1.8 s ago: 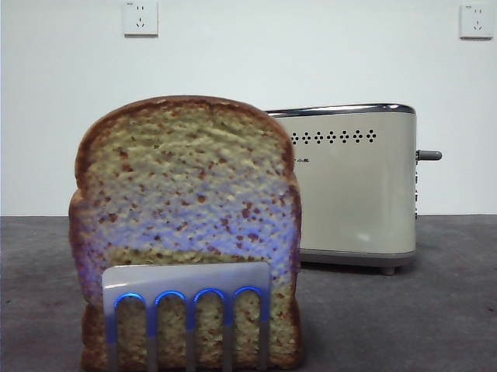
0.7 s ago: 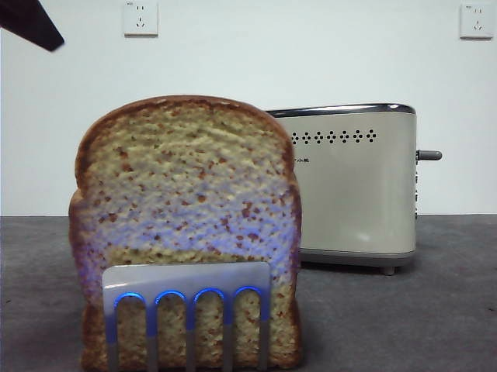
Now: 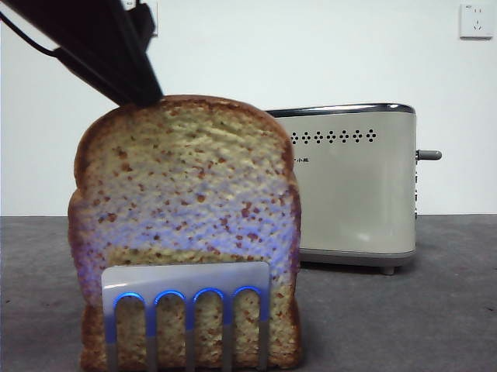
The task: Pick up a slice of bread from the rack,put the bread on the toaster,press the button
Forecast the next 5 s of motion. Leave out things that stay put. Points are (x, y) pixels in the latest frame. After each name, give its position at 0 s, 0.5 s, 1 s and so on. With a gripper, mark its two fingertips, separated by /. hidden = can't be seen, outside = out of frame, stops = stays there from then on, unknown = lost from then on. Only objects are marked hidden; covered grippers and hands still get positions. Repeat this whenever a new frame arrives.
slice of bread: (186, 235) (231, 157) (274, 78) (282, 0) (300, 3) (299, 20) (305, 51) (295, 61) (299, 74) (302, 77) (299, 61)
left gripper: (152, 102)/(159, 107) (198, 56)/(203, 60) (241, 12)/(245, 16) outside outside outside (288, 19)/(290, 21) (280, 36)/(281, 39) (286, 52)/(288, 54) (290, 55)/(291, 56) (285, 35)/(286, 37)

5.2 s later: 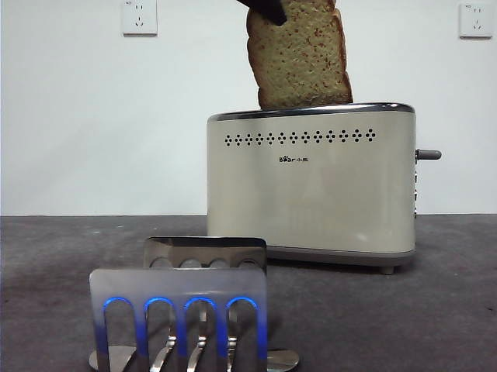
slice of bread: (298, 51) (297, 57) (301, 92) (309, 113) (308, 129) (308, 129) (308, 130) (308, 149) (308, 161) (308, 162) (308, 155)
grey toaster lever: (429, 155) (429, 155) (429, 155) (429, 155) (429, 157) (429, 157) (429, 158) (429, 182) (428, 200) (428, 202) (428, 193)
left gripper: (282, 22)/(283, 25) (282, 33)/(284, 36) (289, 67)/(290, 69) (299, 83)/(299, 84) (286, 34)/(299, 33) outside outside outside outside outside outside
right gripper: outside outside outside outside outside (448, 65)/(450, 69) (429, 145)/(432, 149) (425, 172)/(428, 176) (424, 191)/(427, 195) (424, 193)/(427, 196) (425, 179)/(429, 183)

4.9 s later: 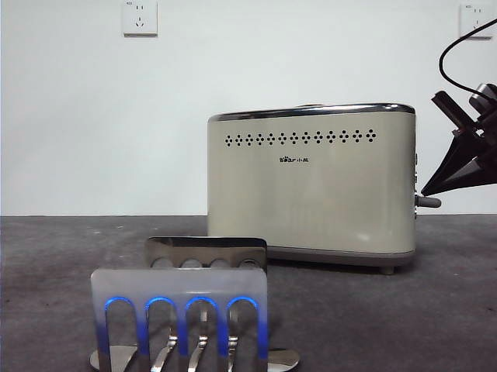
slice of bread: (308, 162) (308, 130) stops
grey toaster lever: (428, 202) (429, 158) stops
right gripper: (421, 191)/(425, 195) (441, 130)/(443, 134) outside outside outside outside outside outside outside outside outside

